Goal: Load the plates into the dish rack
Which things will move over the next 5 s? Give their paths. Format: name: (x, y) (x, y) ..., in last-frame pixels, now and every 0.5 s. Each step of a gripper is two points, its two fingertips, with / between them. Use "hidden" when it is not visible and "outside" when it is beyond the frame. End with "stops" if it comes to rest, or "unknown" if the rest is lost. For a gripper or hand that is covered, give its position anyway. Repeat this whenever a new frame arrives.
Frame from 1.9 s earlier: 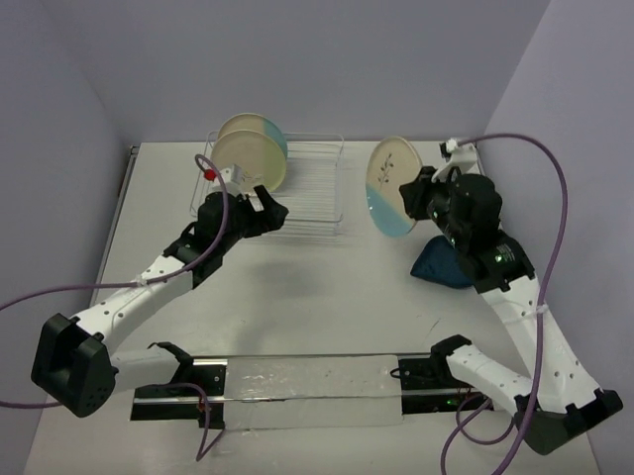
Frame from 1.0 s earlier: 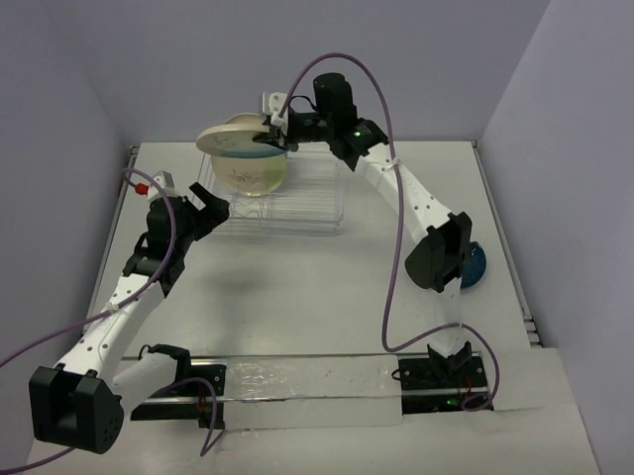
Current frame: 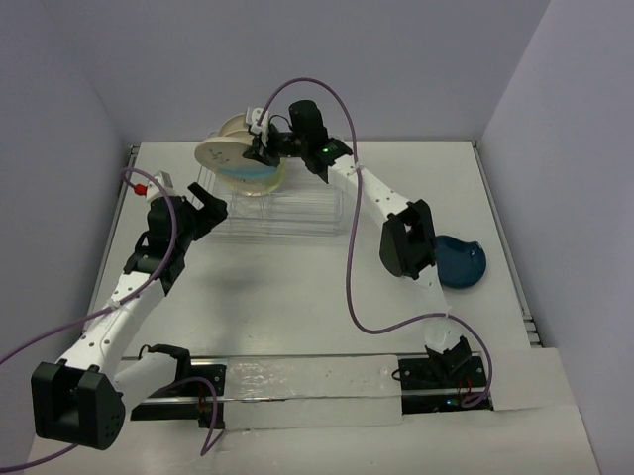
cream and light blue plate with sprig pattern: (237, 159) (235, 168) (236, 178) (243, 179) stops
dark blue leaf-shaped plate: (450, 261) (450, 261) (450, 261) (450, 261) (450, 261) (450, 261) (450, 261) (450, 261) (450, 261) (446, 257) (441, 252)
robot's left gripper: (197, 219)/(223, 202) (198, 219)/(223, 202) (199, 219)/(225, 202) (202, 220)/(227, 203) (203, 220)/(228, 204) (205, 219)/(230, 203) (220, 206)/(245, 196) (235, 205)/(258, 198) stops
robot's right gripper: (243, 155)/(244, 151) (242, 163)/(243, 160) (244, 176)/(244, 172) (242, 171)/(245, 156) (245, 169)/(251, 148) (250, 148)/(265, 118) (342, 137)/(377, 132) (447, 226)/(470, 250) (454, 272)/(471, 301) (451, 275)/(457, 286) (457, 272)/(457, 272)

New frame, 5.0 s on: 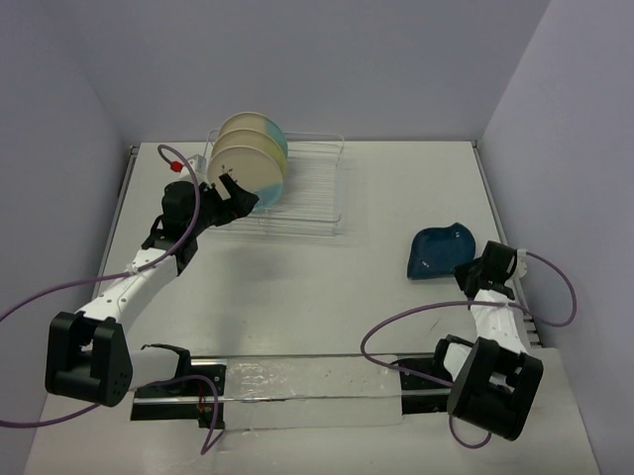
dark blue leaf-shaped plate: (441, 251) (456, 211) (364, 155) (266, 139) (240, 156) (240, 182) (241, 188) (241, 194) (243, 197) stops
robot's left gripper: (231, 204)/(256, 196) (229, 203)/(254, 194) (201, 208)/(224, 188) (177, 238)/(197, 211) (171, 242)/(190, 215) (168, 245)/(187, 217) (168, 247)/(188, 219) stops
robot's right gripper: (458, 272)/(458, 272) (478, 231)/(478, 231) (393, 143)/(393, 143) (293, 118)/(293, 118) (252, 144)/(252, 144) (237, 163)/(237, 163) (236, 164)/(236, 164) (238, 174)/(238, 174) (242, 178)/(242, 178) (242, 183)/(246, 174) (235, 183)/(251, 155)

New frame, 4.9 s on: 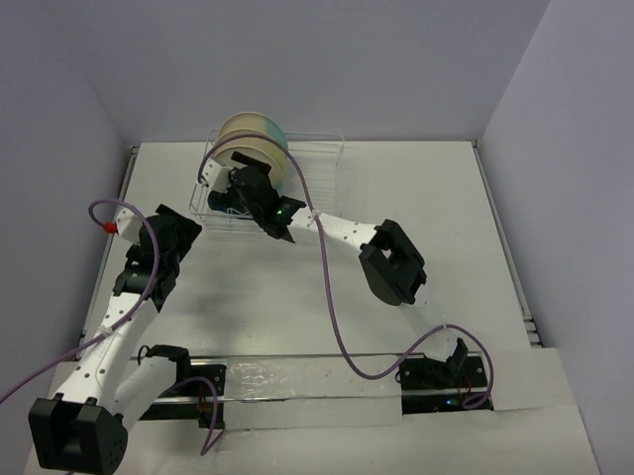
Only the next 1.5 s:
robot's left gripper: (170, 248)/(190, 221) (176, 246)/(196, 220) (182, 234)/(204, 210) (179, 229)/(201, 206)
robot's right gripper: (237, 185)/(251, 159) (274, 141)/(308, 119) (382, 194)/(412, 202) (393, 199)/(421, 212)

